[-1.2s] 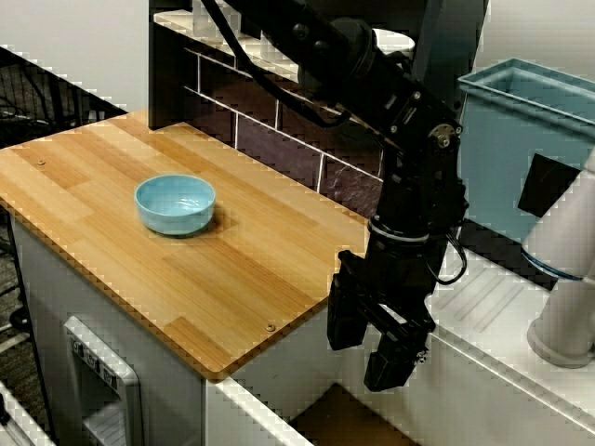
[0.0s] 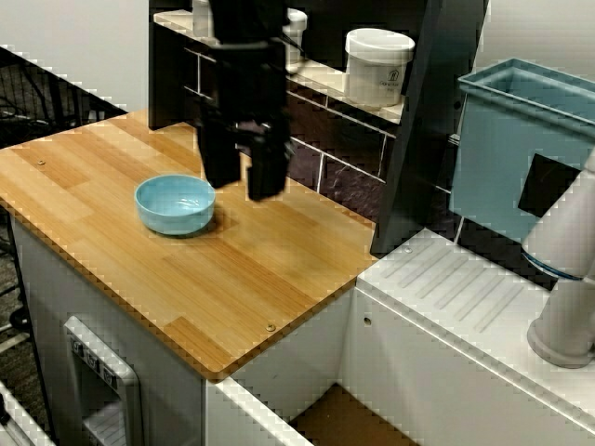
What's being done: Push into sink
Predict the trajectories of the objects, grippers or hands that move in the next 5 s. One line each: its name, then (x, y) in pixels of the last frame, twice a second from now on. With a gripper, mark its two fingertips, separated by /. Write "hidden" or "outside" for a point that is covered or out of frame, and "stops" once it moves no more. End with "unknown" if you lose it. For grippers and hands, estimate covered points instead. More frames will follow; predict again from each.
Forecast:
light blue bowl: (176, 204) (176, 204) (176, 204) (176, 204) (176, 204) (190, 214) (251, 252) (292, 280) (321, 351) (330, 397) (332, 395)
black robot gripper: (222, 183)/(264, 197) (169, 152)/(202, 167) (131, 145)/(156, 164) (116, 160)/(142, 178) (128, 179)/(158, 197) (156, 202)/(189, 221) (220, 234)/(257, 260) (267, 252)/(308, 282) (308, 290)/(351, 327) (322, 321)/(365, 359) (321, 322)/(364, 361)

